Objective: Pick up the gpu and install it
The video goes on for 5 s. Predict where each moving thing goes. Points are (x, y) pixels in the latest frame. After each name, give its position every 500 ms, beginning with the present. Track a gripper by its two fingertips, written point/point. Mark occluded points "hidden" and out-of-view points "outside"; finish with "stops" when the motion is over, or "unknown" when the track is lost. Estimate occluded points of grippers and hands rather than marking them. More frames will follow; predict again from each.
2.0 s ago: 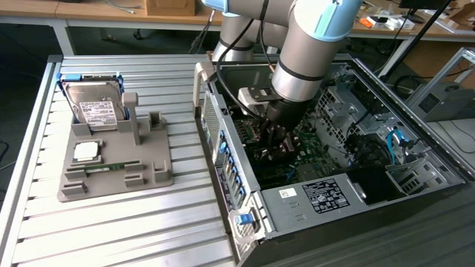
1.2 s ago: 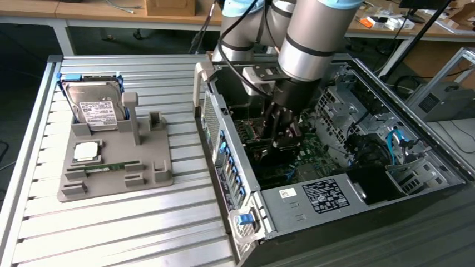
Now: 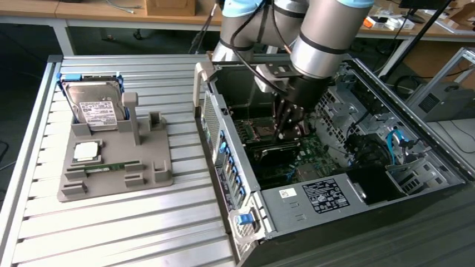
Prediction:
gripper: (276, 141)/(276, 141) (286, 140)/(286, 141) (294, 140)/(294, 140) (294, 140)/(294, 140) (294, 140)/(294, 140) (288, 141)/(288, 141) (277, 143)/(277, 143) (267, 144)/(267, 145) (261, 146)/(261, 146) stops

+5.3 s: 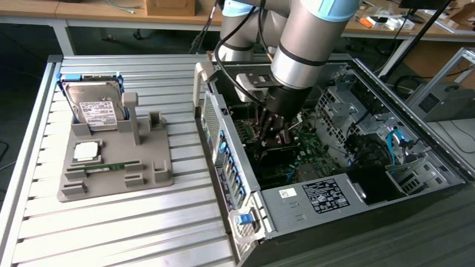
gripper: (259, 149)/(259, 149) (259, 150)/(259, 150) (259, 151)/(259, 151) (258, 152)/(259, 152) (258, 152)/(258, 153) (259, 151)/(259, 152) (263, 146)/(263, 146) (271, 144)/(271, 145) (282, 143)/(282, 143) (291, 142)/(291, 142) (305, 139)/(305, 140)

